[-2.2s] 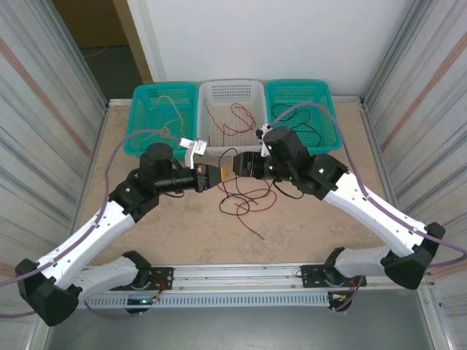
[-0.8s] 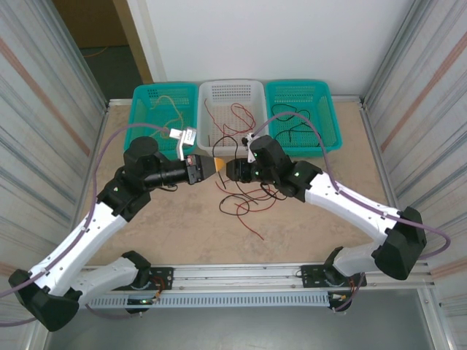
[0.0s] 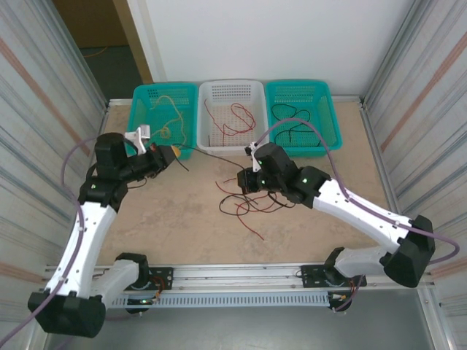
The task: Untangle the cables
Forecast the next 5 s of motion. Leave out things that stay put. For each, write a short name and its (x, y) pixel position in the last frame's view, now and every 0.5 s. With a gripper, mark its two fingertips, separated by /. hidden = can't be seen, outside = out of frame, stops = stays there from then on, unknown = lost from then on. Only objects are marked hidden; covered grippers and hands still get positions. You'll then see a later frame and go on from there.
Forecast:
long black cable: (225, 168) (255, 161) (285, 106) (290, 120) stops
long red cable: (250, 202) (250, 202) (250, 202) (250, 202) (250, 202) (250, 202) (250, 202) (245, 201) (235, 175) (233, 142) (232, 137)
short black cable: (236, 203) (236, 203) (236, 203) (236, 203) (236, 203) (236, 203) (236, 203) (236, 205) (231, 214) (228, 219) (228, 219)
robot's left gripper: (179, 153)/(180, 152) (178, 174)/(186, 165) (191, 188)/(201, 183) (188, 192)/(199, 187) (188, 193)/(198, 187) (202, 199)/(213, 196) (203, 198)/(213, 195) (202, 194)/(211, 191) (204, 181)/(215, 179) (208, 162)/(221, 164) (217, 159)/(225, 161)
robot's right gripper: (239, 177)/(240, 177) (259, 153)/(260, 153) (298, 100)/(298, 100) (305, 104)/(315, 109) (268, 166)/(282, 168) (264, 194)/(273, 196) (267, 184)/(274, 184) (268, 186)/(268, 186) (249, 151)/(250, 151) (255, 130)/(255, 130) (255, 125)/(256, 125)

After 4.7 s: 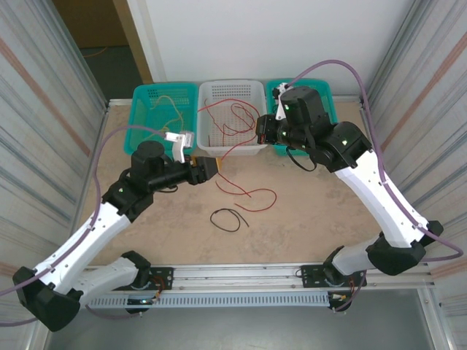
long red cable: (233, 138) (231, 136) (230, 143) (227, 136) (225, 139) (224, 110) (229, 114) (235, 125) stops
robot's left gripper: (211, 161)/(221, 163) (224, 161)/(228, 162) (228, 160)/(228, 161) (222, 150)/(223, 150) (222, 146)/(223, 146) (216, 109)/(217, 109) (224, 99)/(233, 94) (219, 115)/(231, 111) (181, 162)/(193, 161) (170, 184)/(181, 181) (170, 184)/(181, 181)
robot's right gripper: (259, 124)/(259, 124) (255, 124)/(255, 124) (250, 133)/(263, 135) (238, 161)/(251, 161) (230, 166)/(238, 166) (287, 173)/(296, 176) (288, 181)/(297, 183) (266, 185)/(276, 186) (234, 199)/(244, 198) (222, 197)/(230, 194) (222, 196)/(230, 192)

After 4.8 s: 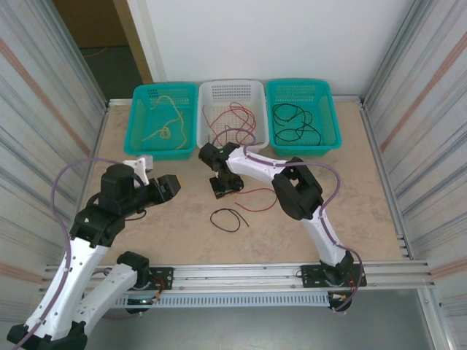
short red cable: (251, 197) (252, 197) (252, 197) (250, 200) (238, 175) (227, 146) (226, 148) (228, 147) (231, 154) (227, 167) (213, 162)
robot's left gripper: (170, 184)/(181, 181) (170, 184)/(181, 181) (170, 185)/(181, 181) (169, 184)/(181, 180) (181, 170)/(192, 167) (206, 163)/(220, 168) (193, 153)/(210, 163) (207, 165)/(214, 170) (202, 161)/(202, 162) (184, 138)/(184, 138) (171, 129)/(172, 129)
robot's right gripper: (222, 196)/(230, 193) (222, 190)/(230, 186) (224, 188)/(229, 186) (225, 186)/(226, 186) (217, 148)/(217, 148) (215, 124)/(215, 124) (216, 126)/(216, 126) (219, 124)/(219, 124) (244, 123)/(244, 123) (264, 172)/(265, 173) (264, 166)/(276, 171)

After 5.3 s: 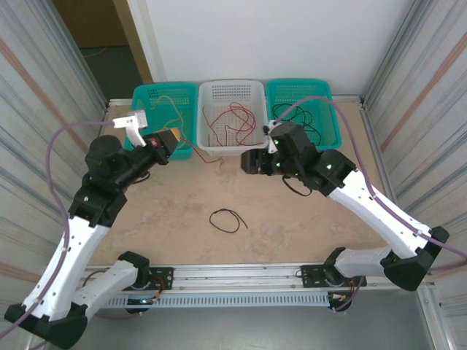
short red cable: (201, 153) (217, 163) (217, 163) (225, 134) (251, 83) (249, 96) (246, 109) (244, 116) (241, 116) stops
short black cable: (228, 219) (228, 219) (228, 219) (228, 219) (228, 219) (228, 219) (228, 219) (228, 220) (230, 220) (231, 221) (232, 208)
robot's left gripper: (178, 131)/(178, 131) (191, 136)/(191, 136) (192, 135)/(192, 135) (179, 137)/(189, 135) (180, 179)/(191, 176) (194, 197)/(207, 196) (195, 207)/(209, 205) (195, 209)/(207, 207) (185, 204)/(194, 200) (164, 204)/(171, 199) (169, 204)/(177, 198)
robot's right gripper: (245, 160)/(264, 158) (207, 170)/(223, 161) (211, 166)/(214, 164) (219, 146)/(219, 146) (248, 78)/(248, 78) (248, 79)/(248, 79) (242, 90)/(250, 96) (240, 123)/(251, 126) (223, 210)/(234, 207) (209, 228)/(217, 225) (220, 222)/(220, 222)

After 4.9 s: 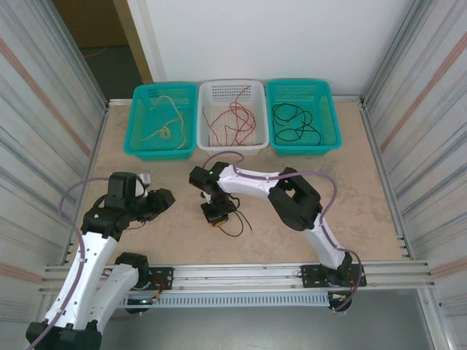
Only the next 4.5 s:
short black cable: (233, 222) (227, 153) (226, 147) (245, 128) (283, 105) (307, 117) (306, 133) stops
robot's left gripper: (168, 204)/(175, 199) (192, 189)/(202, 186) (212, 165)/(221, 164) (214, 167)/(224, 165) (210, 182)/(222, 179) (194, 184)/(211, 181) (147, 162)/(175, 159) (118, 179)/(144, 171) (134, 168)/(158, 165) (140, 165)/(165, 164)
robot's right gripper: (218, 224)/(218, 224) (217, 151)/(218, 151) (214, 143)/(215, 143) (217, 139)/(217, 139) (282, 84)/(283, 84) (303, 95)/(314, 100) (295, 116)/(322, 120) (322, 157)/(348, 166) (321, 166)/(345, 171) (311, 163)/(334, 165)

